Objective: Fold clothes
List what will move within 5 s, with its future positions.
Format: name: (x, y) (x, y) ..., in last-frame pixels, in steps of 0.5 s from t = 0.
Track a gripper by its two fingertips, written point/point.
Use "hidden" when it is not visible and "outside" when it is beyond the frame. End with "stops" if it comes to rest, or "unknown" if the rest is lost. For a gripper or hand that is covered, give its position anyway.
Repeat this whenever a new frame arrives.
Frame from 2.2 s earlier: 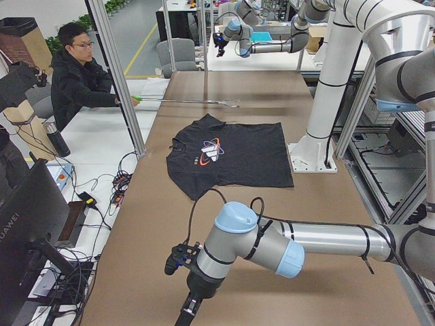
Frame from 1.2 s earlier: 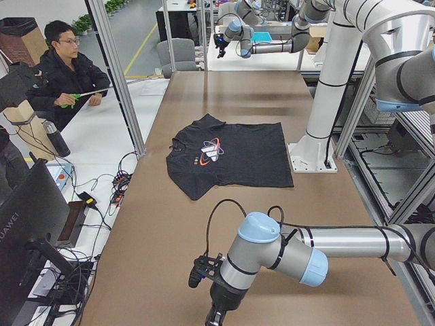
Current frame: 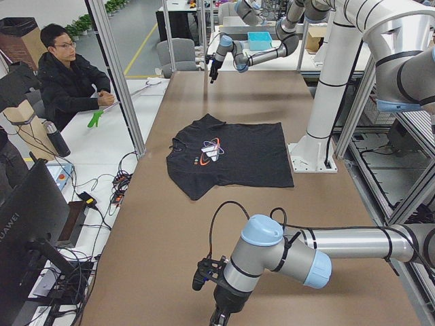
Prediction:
left gripper: outside outside (202, 325)/(207, 325) (203, 325)/(209, 325) (205, 325)/(210, 325) (207, 325)/(212, 325) (207, 325)/(213, 325) (208, 325)/(213, 325) (208, 325)/(213, 325) (200, 296)/(204, 297) (192, 267)/(195, 268)
right gripper: (210, 84)/(213, 83) (209, 96)/(212, 96) (209, 109)/(211, 109) (208, 113)/(210, 113) (207, 113)/(209, 113) (207, 112)/(209, 112) (207, 118)/(209, 118) (207, 123)/(209, 123) (207, 128)/(209, 128) (210, 131)/(212, 131) (213, 134)/(215, 134)

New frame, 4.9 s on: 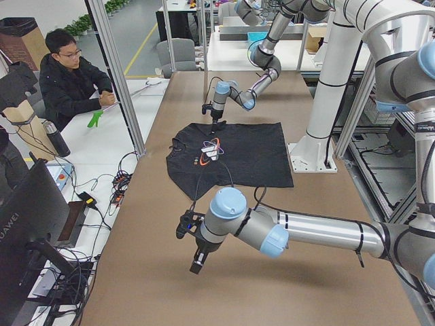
left gripper: (192, 272)/(196, 273) (190, 238)/(194, 239) (188, 207)/(192, 208) (188, 204)/(192, 205) (188, 202)/(192, 202) (188, 201)/(191, 202) (188, 199)/(191, 199) (195, 181)/(197, 181) (200, 166)/(202, 167) (202, 164)/(205, 164) (204, 161)/(207, 162)
right gripper: (212, 134)/(214, 134) (216, 135)/(218, 135) (220, 135)/(222, 135) (220, 133)/(222, 132) stops

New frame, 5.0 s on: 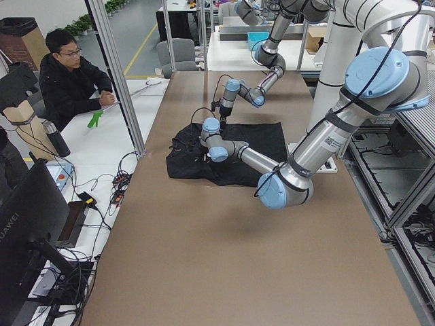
left gripper: (205, 161)/(207, 162) (216, 164)/(218, 164) (227, 166)/(230, 167) (238, 169)/(241, 170) (241, 172)/(243, 173) (241, 172)/(244, 173) (242, 173)/(245, 173) (243, 173)/(246, 174) (244, 173)/(247, 174) (245, 174)/(248, 175) (249, 175)/(252, 176)
right gripper: (220, 131)/(223, 130) (227, 128)/(230, 127) (234, 124)/(236, 124) (240, 121)/(243, 121) (273, 124)/(276, 124) (277, 124)/(280, 124) (281, 123)/(283, 123) (283, 123)/(286, 123) (282, 124)/(284, 124) stops

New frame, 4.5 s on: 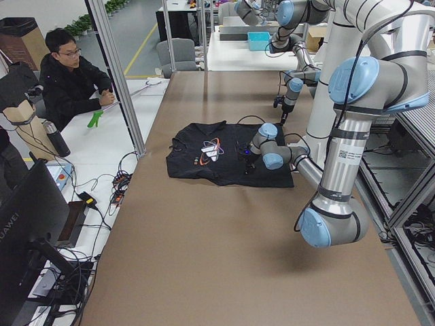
black printed T-shirt: (230, 154) (230, 154) (230, 154) (230, 154) (230, 154) (230, 154) (230, 154) (230, 153) (230, 152) (228, 151) (221, 151)
left gripper: (245, 174)/(247, 175) (249, 175)/(252, 176) (253, 176)/(256, 176) (266, 180)/(269, 181) (280, 184)/(283, 185) (293, 188)/(296, 189) (293, 183)/(295, 185) (292, 179)/(295, 180) (288, 170)/(290, 171) (281, 159)/(283, 160) (262, 156)/(264, 157)
right gripper: (280, 126)/(282, 126) (280, 123)/(282, 123) (279, 121)/(281, 121) (280, 120)/(282, 120) (281, 120)/(283, 120) (281, 120)/(283, 120) (281, 119)/(283, 119) (281, 118)/(283, 118) (278, 113)/(280, 113) (274, 107)/(276, 107) (256, 105)/(258, 105)

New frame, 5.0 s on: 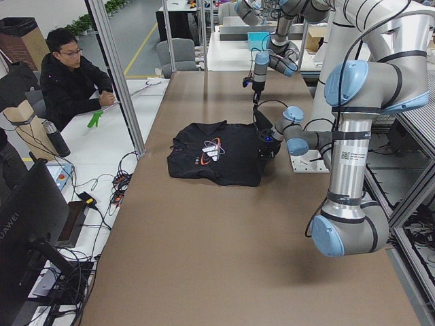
black printed T-shirt: (220, 151) (215, 150) (210, 149) (206, 148) (204, 149) (202, 150) stops
left gripper: (260, 156)/(262, 157) (247, 156)/(249, 157) (234, 156)/(236, 156) (220, 158)/(222, 159) (203, 164)/(205, 164) (187, 169)/(189, 170) (176, 173)/(178, 174) (172, 174)/(177, 176) (169, 174)/(176, 177) (168, 171)/(176, 173) (168, 168)/(177, 169)
right gripper: (254, 105)/(256, 105) (241, 101)/(243, 101) (227, 96)/(229, 96) (216, 95)/(218, 95) (207, 101)/(209, 101) (199, 106)/(201, 106) (196, 111)/(198, 111) (205, 115)/(208, 115) (214, 119)/(217, 119) (219, 121)/(222, 121) (225, 122)/(227, 122)

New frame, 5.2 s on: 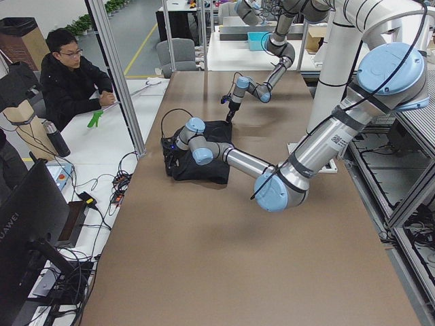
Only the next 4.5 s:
black printed T-shirt: (200, 151) (202, 150) (211, 150) (226, 149) (241, 148) stops
left gripper: (167, 167)/(177, 167) (167, 163)/(177, 162) (168, 161)/(179, 160) (171, 161)/(182, 160) (174, 161)/(185, 159) (193, 164)/(203, 162) (208, 172)/(218, 170) (222, 180)/(232, 178) (227, 183)/(236, 181) (227, 184)/(235, 182)
right gripper: (226, 123)/(229, 123) (231, 120)/(233, 120) (244, 120)/(246, 120) (264, 124)/(267, 123) (283, 128)/(287, 126) (281, 128)/(287, 126) (275, 128)/(281, 126) (269, 128)/(275, 126) (266, 128)/(272, 126) (265, 128)/(271, 126)

